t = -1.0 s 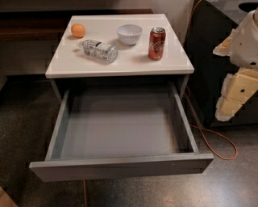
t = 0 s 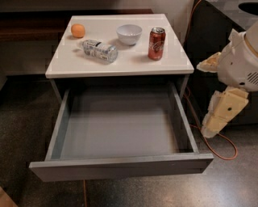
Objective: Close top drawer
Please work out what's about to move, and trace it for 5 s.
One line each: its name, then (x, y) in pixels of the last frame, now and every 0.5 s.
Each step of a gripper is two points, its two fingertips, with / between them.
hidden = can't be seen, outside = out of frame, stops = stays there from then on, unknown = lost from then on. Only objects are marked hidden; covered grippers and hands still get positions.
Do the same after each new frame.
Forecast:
gray drawer: (121, 129) (121, 129) (121, 129) (121, 129) (121, 129) (121, 129) (121, 129) (121, 129) (121, 129) (121, 123) (121, 113)
robot gripper: (198, 67)/(206, 136) (180, 86)/(192, 156) (168, 102)/(183, 172) (160, 116)/(177, 185) (151, 130)/(171, 197) (149, 142)/(167, 198) (148, 163)/(158, 189) (149, 173)/(154, 183) (149, 176)/(152, 180) (151, 167)/(153, 171) (152, 151)/(154, 155)

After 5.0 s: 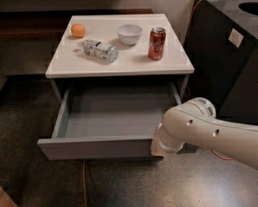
gray drawer: (121, 113) (121, 110) (121, 108) (120, 104) (120, 98) (120, 91) (120, 87) (120, 84) (120, 80) stops
robot gripper: (152, 151)/(154, 155) (153, 147)/(155, 151) (154, 144)/(156, 148) (154, 138)/(155, 142) (151, 129)/(153, 133) (148, 120)/(150, 124) (148, 114)/(149, 117) (148, 109)/(150, 112) (148, 104)/(150, 108) (149, 103)/(151, 106) (148, 107)/(149, 111)

